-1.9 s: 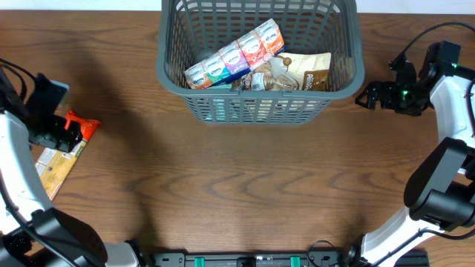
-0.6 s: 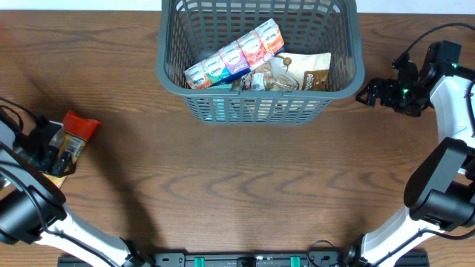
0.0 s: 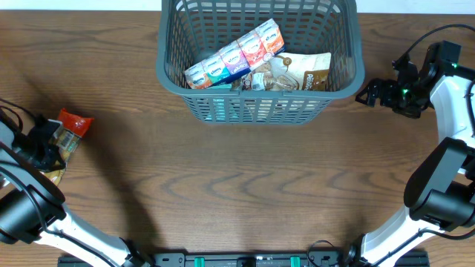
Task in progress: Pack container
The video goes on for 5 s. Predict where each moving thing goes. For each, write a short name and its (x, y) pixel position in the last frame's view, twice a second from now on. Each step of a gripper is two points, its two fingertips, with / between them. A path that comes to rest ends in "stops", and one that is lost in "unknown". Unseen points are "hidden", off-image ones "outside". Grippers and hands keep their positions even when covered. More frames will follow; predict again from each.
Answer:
spaghetti packet with orange ends: (50, 162) (83, 112) (116, 61) (198, 33) (257, 42) (260, 68) stops
robot's left gripper: (51, 163)/(57, 164) (63, 132)/(69, 132) (78, 43)/(85, 44) (202, 24)/(207, 30) (259, 31)/(260, 36) (255, 36)/(263, 72) outside/(220, 18) (64, 69)/(123, 70) (93, 130)/(143, 128) (102, 159)/(147, 154) (102, 159)/(147, 154)
robot's right gripper: (361, 99)/(391, 108) (361, 99)/(391, 108) (361, 99)/(391, 108) (361, 99)/(391, 107) (361, 100)/(391, 108) (361, 100)/(391, 108) (378, 73)/(412, 79) (408, 55)/(456, 57) (350, 122)/(395, 116) (339, 165)/(384, 160) (339, 165)/(384, 161)

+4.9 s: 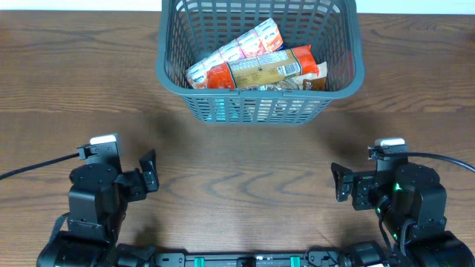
robot's left gripper: (102, 159)/(147, 154) (102, 159)/(147, 154) (102, 159)/(147, 154) (102, 159)/(147, 154) (102, 159)/(147, 154) (102, 159)/(147, 154) (102, 159)/(147, 154) (100, 160)/(146, 155) (91, 146)/(135, 138) (90, 152)/(130, 139) (114, 152)/(153, 148)
robot's right gripper: (339, 165)/(384, 161) (340, 166)/(385, 162) (359, 193)/(407, 192) (343, 145)/(385, 145) (342, 146)/(383, 149) (338, 150)/(379, 150) stops

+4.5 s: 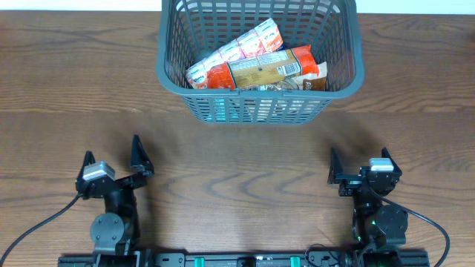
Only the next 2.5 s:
robot's left gripper: (91, 152)/(131, 140) (116, 152)/(155, 149) (133, 147)/(172, 155) (141, 146)/(179, 159) stops

